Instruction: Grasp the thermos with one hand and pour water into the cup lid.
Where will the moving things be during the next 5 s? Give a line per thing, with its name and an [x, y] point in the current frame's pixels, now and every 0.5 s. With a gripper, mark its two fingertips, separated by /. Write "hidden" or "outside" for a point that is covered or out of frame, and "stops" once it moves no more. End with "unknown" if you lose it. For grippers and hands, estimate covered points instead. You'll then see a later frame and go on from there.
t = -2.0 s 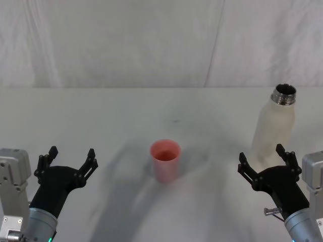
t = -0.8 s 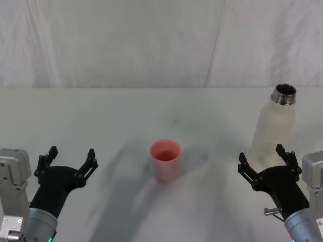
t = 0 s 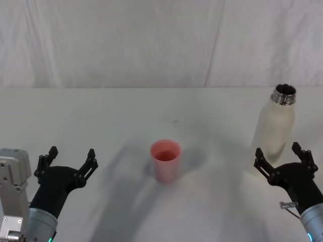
cream thermos with steel neck: [273, 133] [273, 133] [272, 132] [273, 132] [274, 132] [274, 132] [272, 131] [267, 122] [265, 107] [252, 105] [236, 106]
robot's right gripper: [259, 149]/[293, 144] [257, 142]/[291, 138] [256, 137]/[289, 134] [256, 135]/[289, 132] [254, 131]/[285, 128] [253, 131]/[284, 128] [254, 131]/[284, 128] [247, 121]/[278, 115] [245, 108]/[276, 98] [232, 108]/[260, 88] [219, 115]/[241, 89]

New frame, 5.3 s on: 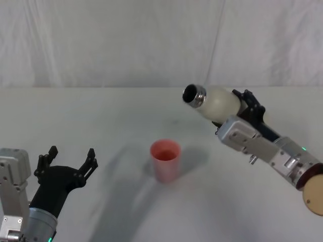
cream thermos with steel neck: [227, 107] [220, 117] [213, 128] [213, 129] [215, 129] [218, 127] [220, 125] [221, 123] [219, 121] [218, 119] [217, 118]
robot's right gripper: [212, 121]/[232, 94] [206, 130]/[222, 103] [202, 141]/[213, 113] [203, 144]/[211, 116] [206, 141]/[214, 112] [209, 140]/[216, 112] [211, 138]/[217, 111] [212, 135]/[217, 108] [211, 133]/[215, 106] [210, 132]/[213, 105] [209, 132]/[212, 105]

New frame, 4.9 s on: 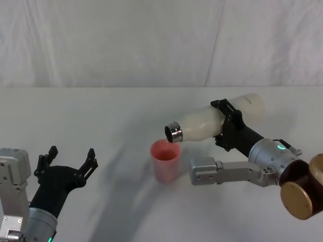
cream thermos with steel neck: [217, 118] [216, 118] [217, 119] [218, 118] [219, 116] [220, 115] [221, 113] [220, 112] [220, 110] [226, 104] [241, 102]
robot's right gripper: [209, 132]/[212, 104] [209, 131]/[211, 104] [210, 132]/[212, 105] [210, 131]/[212, 104] [211, 129]/[213, 102] [212, 127]/[214, 100] [213, 127]/[214, 99] [211, 126]/[214, 98] [207, 122]/[220, 94] [210, 116]/[233, 91] [223, 106]/[252, 87]

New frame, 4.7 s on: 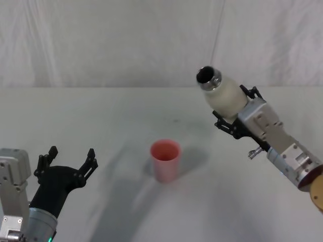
cream thermos with steel neck: [230, 101] [248, 103] [266, 106] [279, 118] [278, 123] [278, 126] [277, 128] stops
robot's right gripper: [214, 111]/[240, 89] [230, 105]/[259, 89] [248, 110]/[279, 101] [258, 119]/[289, 113] [259, 123]/[289, 119] [259, 127]/[288, 122] [258, 127]/[287, 123] [258, 128]/[287, 123] [258, 128]/[287, 124] [257, 128]/[288, 124] [260, 127]/[290, 123]

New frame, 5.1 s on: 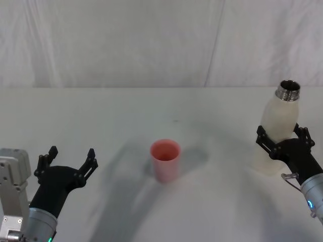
robot's right gripper: [260, 127]/[291, 123] [260, 129]/[290, 125] [260, 131]/[291, 127] [262, 134]/[293, 130] [266, 137]/[298, 133] [267, 144]/[300, 140] [258, 153]/[292, 147] [246, 155]/[279, 148] [240, 156]/[272, 149] stops

